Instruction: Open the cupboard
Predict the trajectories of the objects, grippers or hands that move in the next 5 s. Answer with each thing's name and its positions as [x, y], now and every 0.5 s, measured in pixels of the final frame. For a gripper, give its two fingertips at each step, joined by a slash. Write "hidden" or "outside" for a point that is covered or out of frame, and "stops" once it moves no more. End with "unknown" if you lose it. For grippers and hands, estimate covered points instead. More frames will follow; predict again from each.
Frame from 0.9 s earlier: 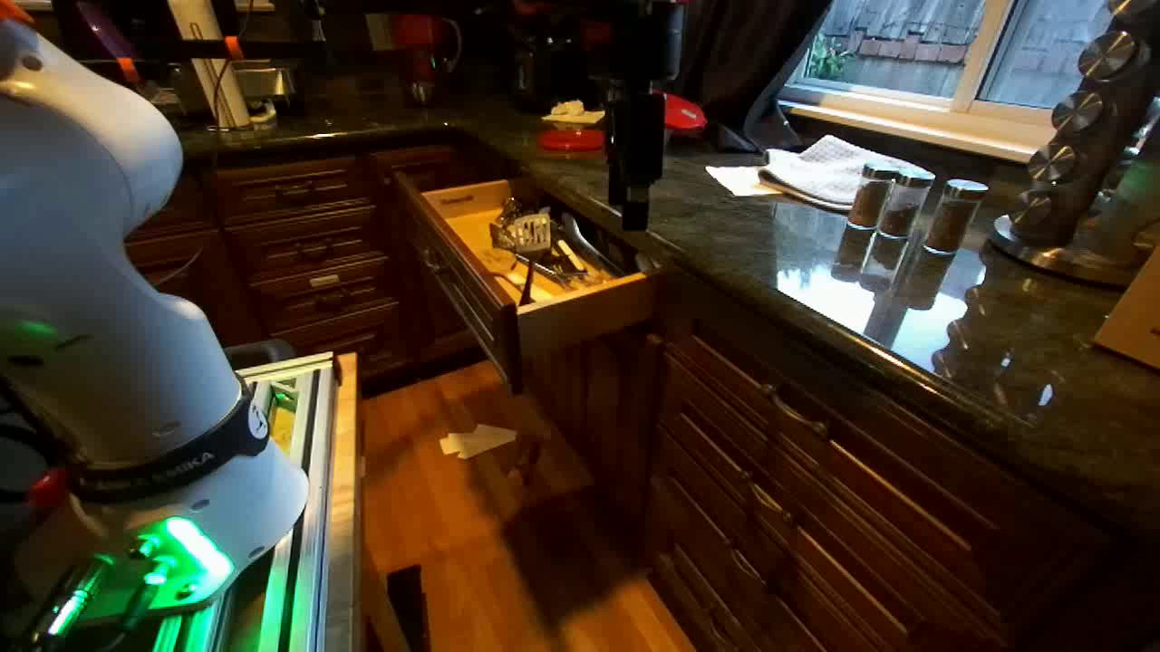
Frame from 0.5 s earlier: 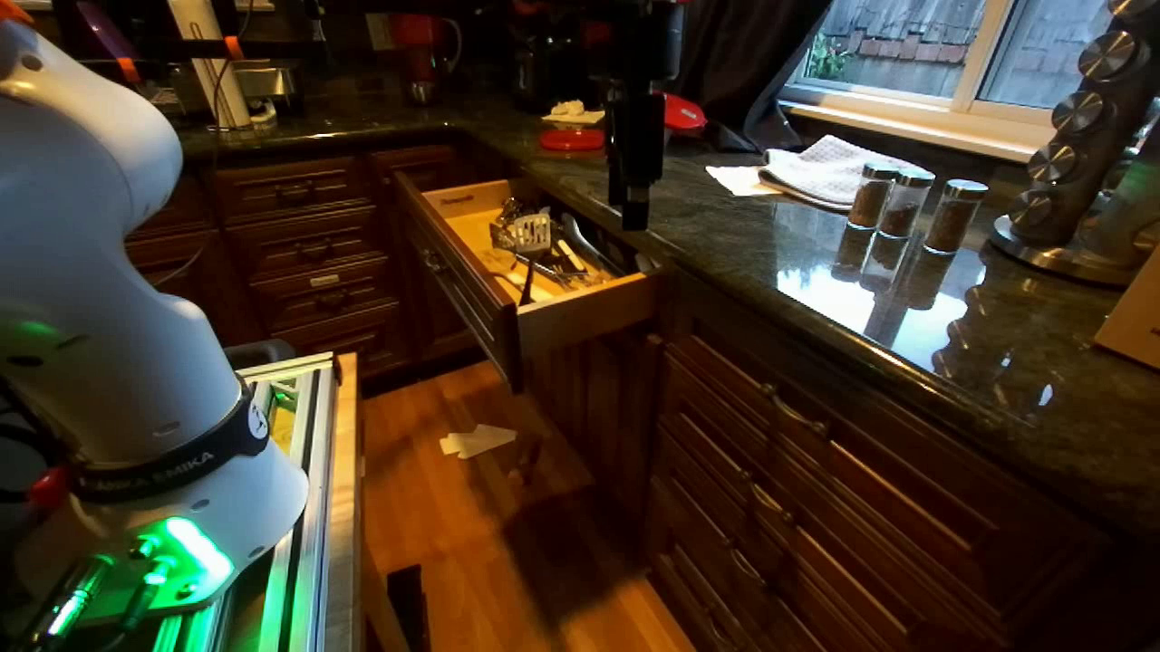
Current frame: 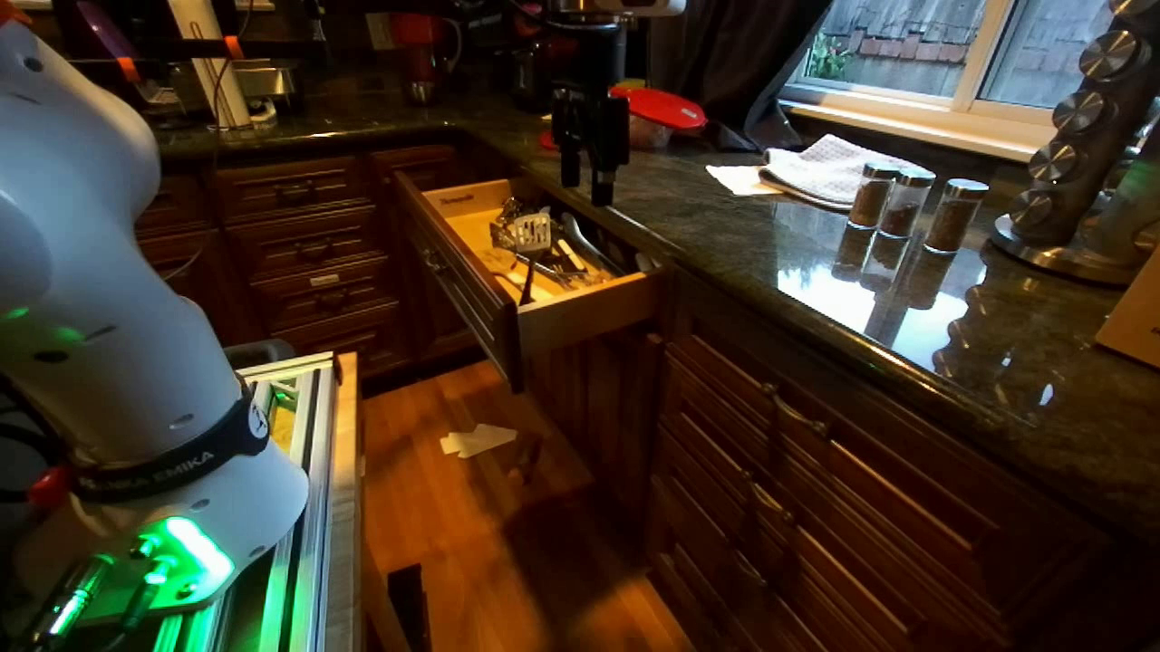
gripper: [604, 206]/[574, 189] [550, 203]/[515, 183] [532, 216]/[500, 189] [509, 239]/[487, 215] [487, 260]/[470, 236] [491, 261]/[473, 238] [490, 271]/[471, 248] [491, 270]/[471, 248] [482, 273]/[461, 251] [470, 284]/[449, 260] [454, 279]/[434, 253]

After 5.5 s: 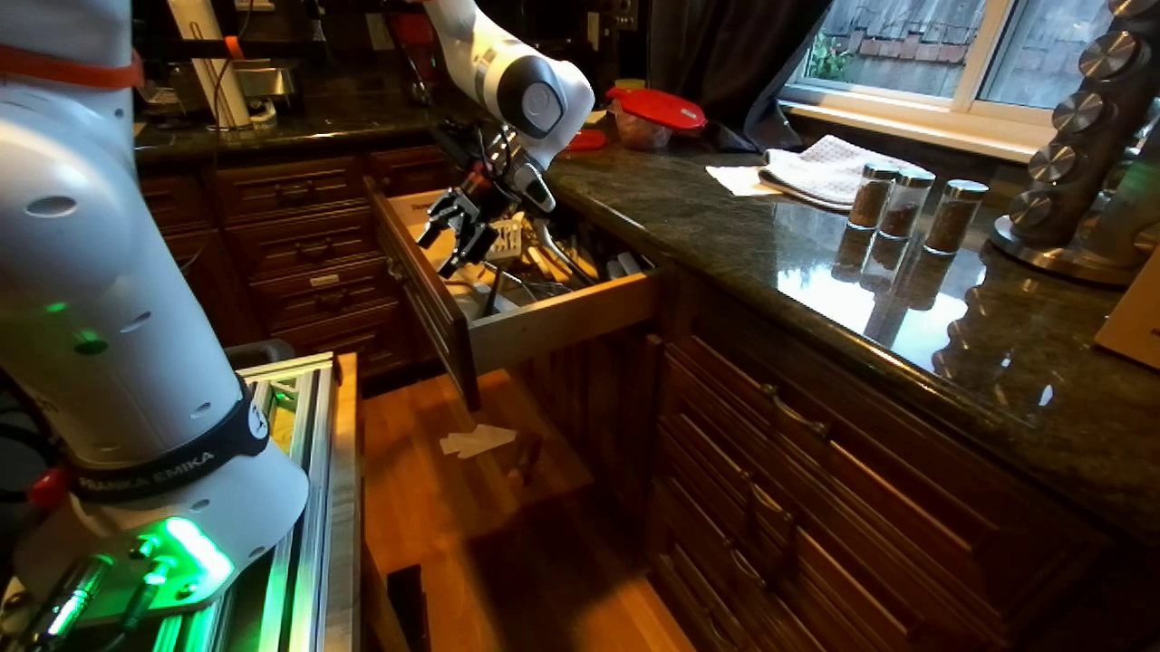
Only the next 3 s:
gripper: [444, 276]/[423, 248] [438, 278]/[417, 250] [432, 274]/[412, 245] [420, 272]/[400, 243] [428, 269]/[407, 241] [473, 235]/[448, 219] [511, 185]/[485, 179]

